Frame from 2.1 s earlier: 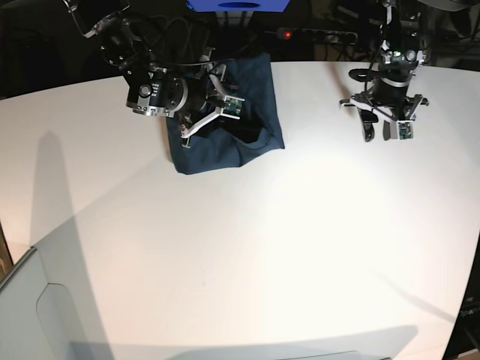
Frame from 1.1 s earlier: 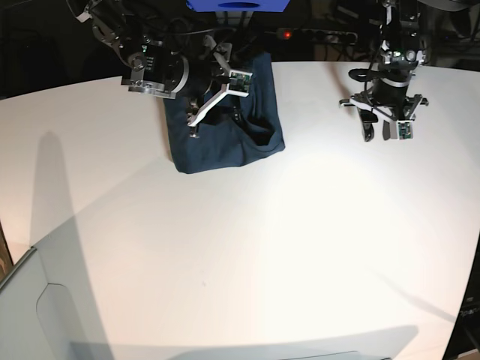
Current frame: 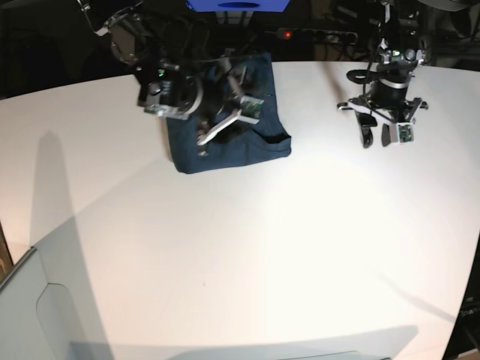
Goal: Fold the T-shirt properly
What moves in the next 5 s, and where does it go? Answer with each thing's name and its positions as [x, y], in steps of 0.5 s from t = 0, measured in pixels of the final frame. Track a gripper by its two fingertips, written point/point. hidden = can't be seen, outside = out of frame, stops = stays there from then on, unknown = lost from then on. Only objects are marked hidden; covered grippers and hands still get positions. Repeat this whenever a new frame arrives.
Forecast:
dark blue T-shirt: [222, 117] [222, 117] [222, 117] [222, 117] [222, 117] [222, 117] [222, 117] [219, 121] [210, 129] [191, 134] [174, 131]
robot's left gripper: [393, 147]/[376, 148] [376, 150]/[361, 154] [314, 124]/[296, 129] [294, 109]/[276, 114] [294, 115]/[276, 119] [299, 110]/[281, 114] [296, 113]/[282, 117] [289, 119]/[287, 120] [267, 161]/[265, 160] [214, 198]/[213, 196] [169, 194]/[169, 192]
robot's right gripper: [255, 103]/[245, 131] [164, 155]/[164, 156] [124, 158]/[123, 159] [125, 149]/[124, 149] [126, 140]/[125, 140] [126, 137]/[125, 138] [126, 137]/[126, 138] [126, 137]/[126, 138] [90, 144]/[89, 145] [56, 137]/[55, 137] [56, 123]/[55, 123]

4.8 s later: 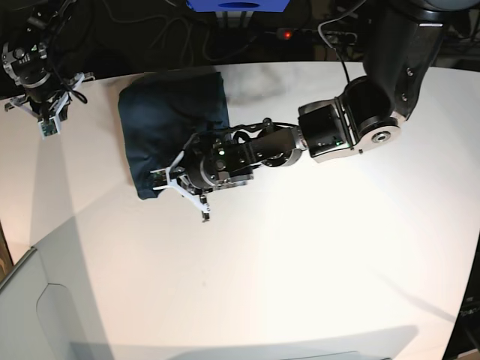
robot's left gripper: [182, 194]/[181, 192] [171, 216]/[167, 202] [236, 275]/[225, 262] [398, 219]/[384, 217] [412, 193]/[397, 191] [410, 186]/[396, 184] [410, 186]/[396, 184] [408, 179]/[394, 177] [415, 170]/[401, 169] [414, 152]/[399, 150] [432, 139]/[418, 139]
robot's right gripper: [56, 125]/[55, 126] [56, 120]/[55, 121] [65, 123]/[64, 124] [166, 121]/[166, 122] [193, 113]/[193, 114] [189, 110]/[188, 111] [145, 111]/[144, 112] [144, 113]/[143, 114] [123, 105]/[122, 106] [123, 111]/[123, 112] [113, 125]/[112, 126]

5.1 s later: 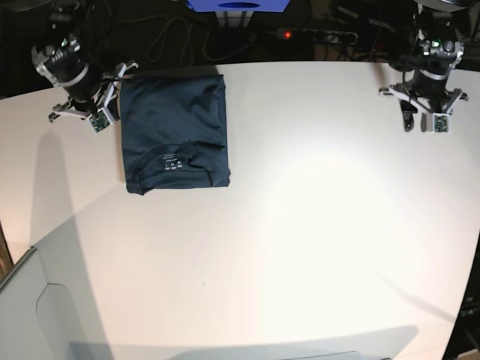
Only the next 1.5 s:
robot's left gripper: [431, 134]/[417, 135] [410, 77]/[410, 77] [362, 19]/[362, 19] [363, 22]/[363, 22]
robot's right gripper: [108, 126]/[107, 126] [85, 45]/[84, 45] [116, 20]/[115, 20] [150, 22]/[150, 22]

